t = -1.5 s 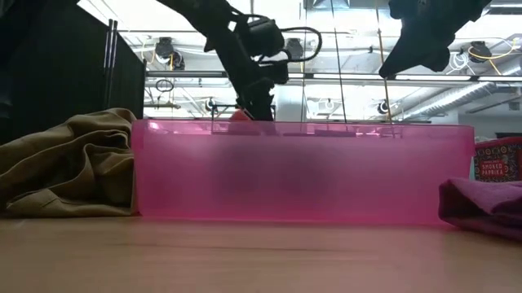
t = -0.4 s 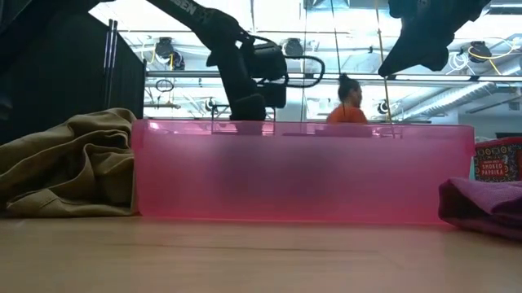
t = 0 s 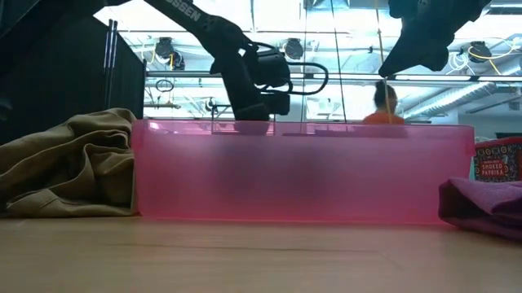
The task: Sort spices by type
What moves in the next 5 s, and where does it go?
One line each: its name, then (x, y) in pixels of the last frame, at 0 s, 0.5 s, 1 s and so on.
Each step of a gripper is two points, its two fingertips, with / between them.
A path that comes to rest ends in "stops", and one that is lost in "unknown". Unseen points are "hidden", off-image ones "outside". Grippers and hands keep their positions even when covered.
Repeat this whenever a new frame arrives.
robot's left gripper: (265, 164)/(267, 164) (265, 139)/(265, 141) (251, 145)/(251, 145) (257, 158)/(257, 158) (266, 161)/(266, 161) (267, 159)/(267, 159) (274, 159)/(274, 159) (269, 158)/(269, 158) (265, 92)/(265, 92) (194, 18)/(194, 17) (168, 10)/(168, 10)
robot's right gripper: (380, 74)/(380, 74) (380, 74)/(380, 74) (379, 74)/(379, 74) (379, 74)/(379, 74) (379, 75)/(379, 75) (379, 75)/(379, 75) (379, 75)/(379, 75) (379, 75)/(379, 75) (378, 74)/(378, 74) (366, 83)/(366, 83) (410, 87)/(410, 87)

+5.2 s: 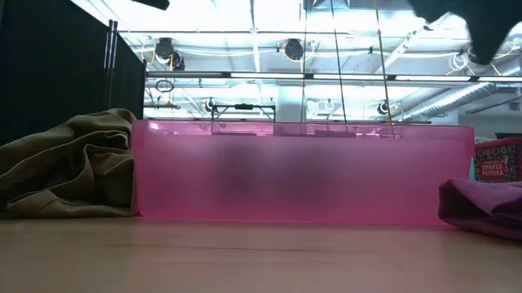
red smoked paprika tin: (500, 169) (500, 169) (500, 169) (500, 169) (500, 163) (449, 106) (287, 28) (268, 32) (255, 30) (252, 24) hidden
robot's left gripper: (172, 9)/(172, 9) (176, 10)/(176, 10) (177, 10)/(177, 10) (177, 11)/(177, 10) (177, 11)/(177, 11) (182, 4)/(182, 4) (217, 16)/(212, 8) (242, 49)/(241, 40) (243, 52)/(241, 47) (237, 16)/(237, 11) outside
robot's right gripper: (484, 66)/(484, 66) outside (510, 129)/outside (486, 150)/outside (504, 165)/outside (450, 88)/(463, 96) (302, 16)/(304, 28) (268, 27)/(268, 31) (264, 24)/(265, 29) outside outside

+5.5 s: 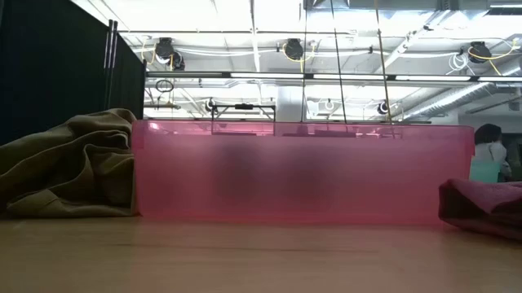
red smoked paprika tin: hidden hidden (261, 2) (268, 7) (268, 7) (252, 18) (204, 59) (157, 101) hidden hidden hidden
robot's left gripper: outside outside outside outside outside outside (197, 49)/(212, 49) (150, 94)/(167, 97) (115, 120)/(134, 122) (102, 139)/(122, 141) (108, 146)/(127, 148)
robot's right gripper: outside outside outside outside/(276, 2) outside/(277, 5) outside/(281, 13) (296, 13)/(308, 29) (297, 16)/(308, 31) (299, 19)/(310, 33) stops

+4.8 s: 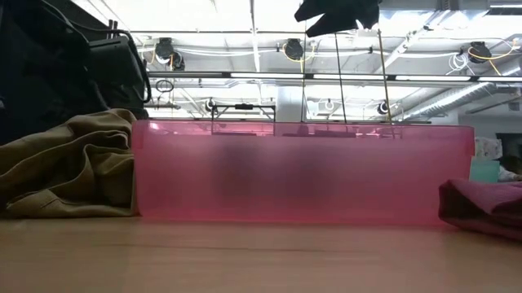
robot's left gripper: (110, 143)/(129, 145) (106, 146)/(129, 149) (116, 139)/(137, 144) (108, 133)/(122, 138) (117, 137)/(118, 137) (116, 144)/(116, 144) (116, 148)/(116, 148) (122, 149)/(122, 149) (127, 142)/(127, 142) (138, 148)/(138, 148) (121, 157)/(121, 157)
robot's right gripper: (298, 20)/(309, 33) (298, 22)/(309, 35) (299, 24)/(310, 37) (299, 24)/(310, 37) (299, 25)/(310, 37) (299, 25)/(310, 38) (300, 26)/(310, 38) (300, 26)/(310, 38) (300, 26)/(310, 38) (298, 30)/(310, 41) (299, 32)/(311, 43)

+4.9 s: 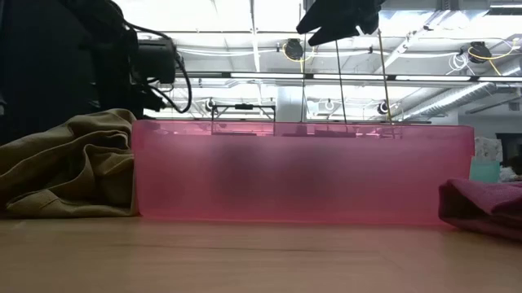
robot's left gripper: (129, 158)/(129, 158) (113, 153)/(113, 153) (109, 145)/(109, 145) (114, 150)/(114, 150) (120, 143)/(120, 143) (133, 115)/(133, 115) (131, 99)/(131, 99) outside outside outside outside

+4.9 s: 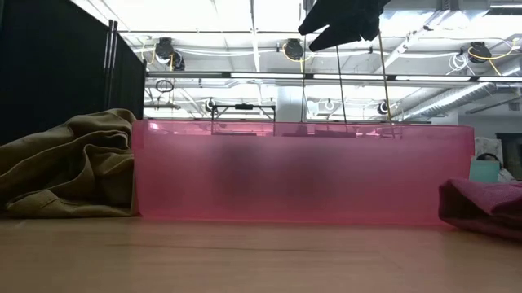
glass jar of brown spice: hidden hidden hidden (52, 54) (115, 40) (194, 22) (253, 9) (276, 3) (295, 3) (321, 18) (361, 49)
robot's left gripper: outside outside outside outside (185, 41)/(165, 30) (208, 3)/outside outside outside outside outside outside
robot's right gripper: (301, 34)/(312, 48) (299, 39)/(311, 52) (299, 39)/(311, 52) outside/(297, 6) outside outside outside outside outside (297, 8)/(301, 12) (335, 28)/(346, 29)

